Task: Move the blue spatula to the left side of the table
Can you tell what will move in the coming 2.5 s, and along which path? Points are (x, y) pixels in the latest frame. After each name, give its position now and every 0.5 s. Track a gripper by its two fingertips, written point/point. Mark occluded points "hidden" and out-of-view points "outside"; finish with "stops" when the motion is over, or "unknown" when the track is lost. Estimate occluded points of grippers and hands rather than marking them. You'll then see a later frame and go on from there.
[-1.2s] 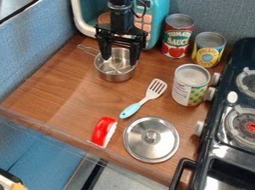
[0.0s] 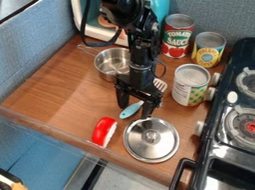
spatula with blue handle: (145, 98) (146, 99) (140, 91) (120, 69) (86, 62) (67, 74)
black robot gripper: (122, 108)/(144, 118) (131, 108)/(144, 116) (128, 100)/(137, 105) (107, 82)/(117, 86) (73, 77)/(83, 81) (54, 86)/(63, 90)

